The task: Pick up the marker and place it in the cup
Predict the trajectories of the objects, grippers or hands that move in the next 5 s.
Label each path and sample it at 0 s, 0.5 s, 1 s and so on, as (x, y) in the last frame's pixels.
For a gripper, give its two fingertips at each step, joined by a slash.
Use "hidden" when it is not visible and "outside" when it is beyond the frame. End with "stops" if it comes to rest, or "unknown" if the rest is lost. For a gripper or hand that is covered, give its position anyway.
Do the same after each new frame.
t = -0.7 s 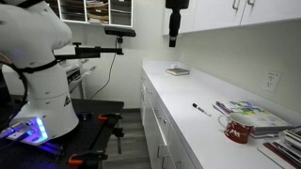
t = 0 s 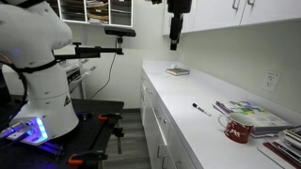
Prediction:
black and white marker: (202, 110) (202, 110) (202, 110) (202, 110) (202, 110) (201, 109) (210, 100) (219, 90) (226, 90) (234, 94) (233, 92)
gripper: (174, 50)/(176, 43) (186, 76)/(192, 71) (190, 94)/(197, 89) (194, 102)/(200, 98) (193, 109)/(198, 105) (197, 109)/(198, 108) (201, 106)/(202, 105) (215, 89)/(217, 88) (221, 87)/(224, 86) (229, 89)/(232, 88) (225, 87)/(228, 86)

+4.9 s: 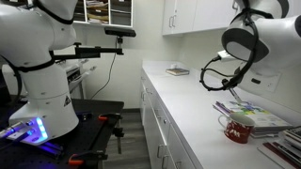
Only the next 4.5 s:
black and white marker: (233, 92) hidden hidden hidden hidden hidden hidden hidden hidden (243, 128)
gripper: (228, 89)/(231, 88) (234, 88)/(238, 88) (250, 90)/(255, 91) (254, 94)/(259, 95) (247, 98)/(252, 99) (242, 107)/(246, 108) (242, 107)/(249, 110) (239, 102)/(262, 109) (240, 93)/(266, 99) (241, 83)/(267, 86)

